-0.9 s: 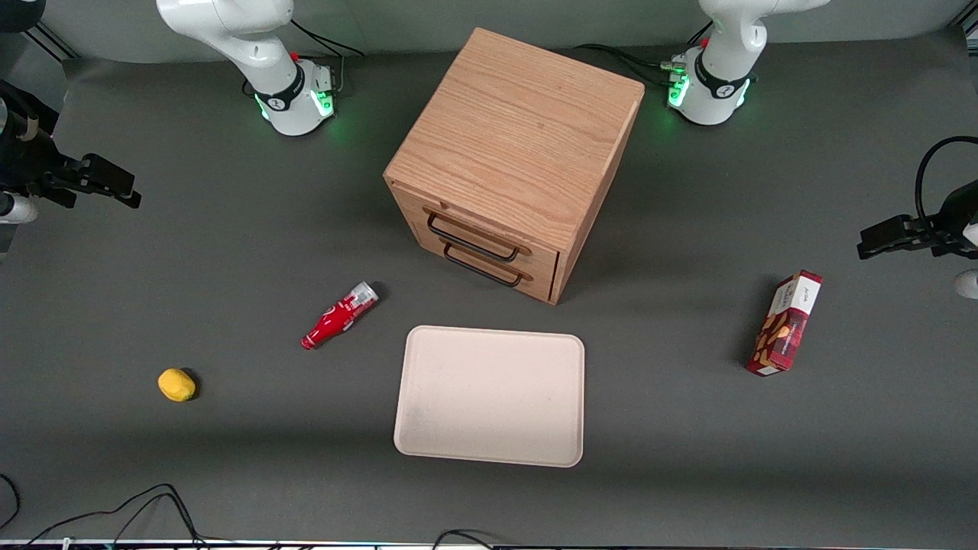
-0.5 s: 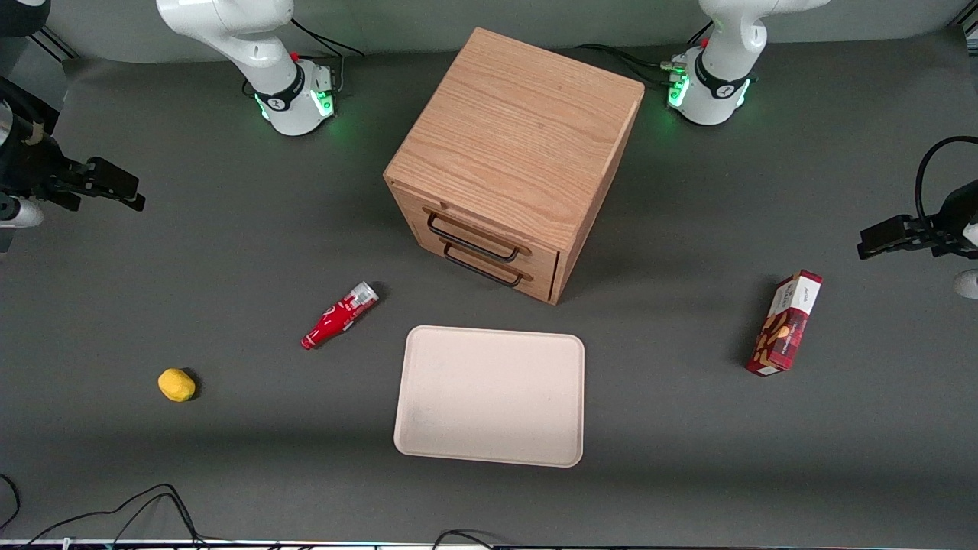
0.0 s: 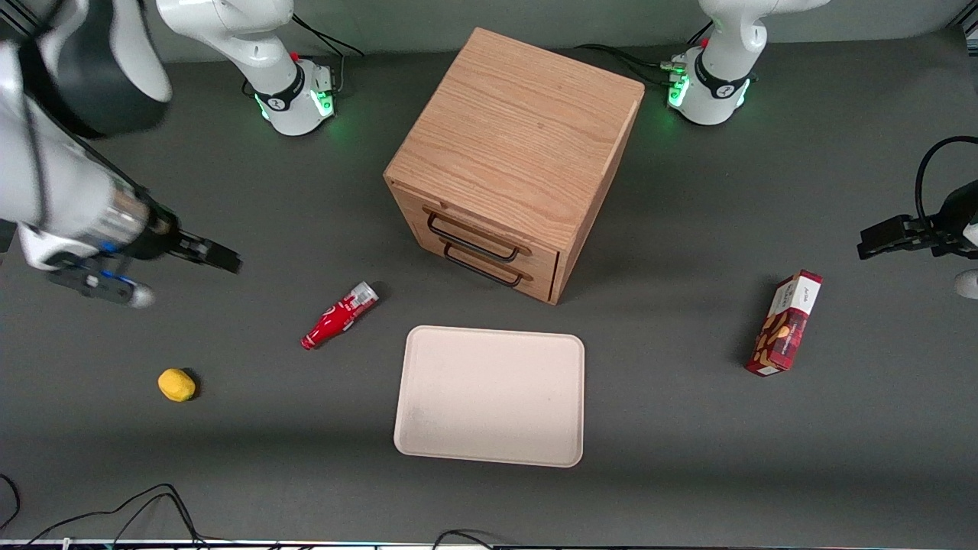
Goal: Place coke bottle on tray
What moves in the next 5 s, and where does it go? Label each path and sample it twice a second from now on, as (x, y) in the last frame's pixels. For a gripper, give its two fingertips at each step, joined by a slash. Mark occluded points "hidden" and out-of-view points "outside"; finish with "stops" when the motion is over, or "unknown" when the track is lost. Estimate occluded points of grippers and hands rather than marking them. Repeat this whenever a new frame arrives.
red coke bottle: (341, 315) (341, 315) (341, 315) (341, 315) (342, 316) (337, 318) (317, 327) (324, 348) (376, 371) (411, 386) (423, 390)
gripper: (187, 252)/(234, 266) (296, 281)/(326, 311) (320, 296)/(345, 325) (330, 302)/(352, 332) (336, 307)/(353, 329) (339, 311)/(352, 327) (312, 317)/(330, 333) (305, 339)/(332, 349) (370, 375)/(397, 373) (403, 385)/(427, 384) (408, 388)/(437, 389)

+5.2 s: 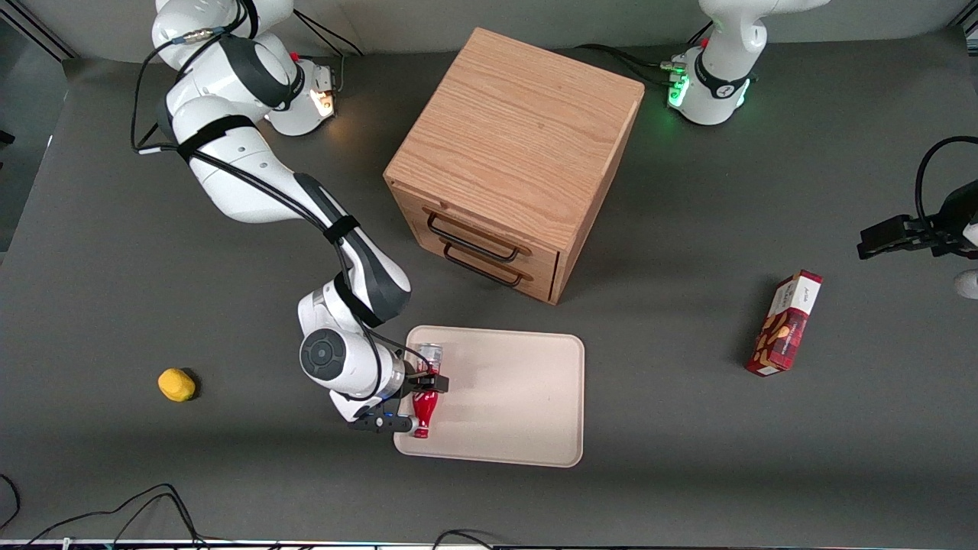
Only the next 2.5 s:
red coke bottle: (426, 390) (440, 391) (453, 392) (465, 393) (473, 393) (475, 393)
gripper: (404, 388)/(441, 389) (399, 393)/(439, 394) (310, 388)/(356, 393) (182, 328)/(232, 333) (125, 254)/(176, 260) (107, 237)/(157, 242)

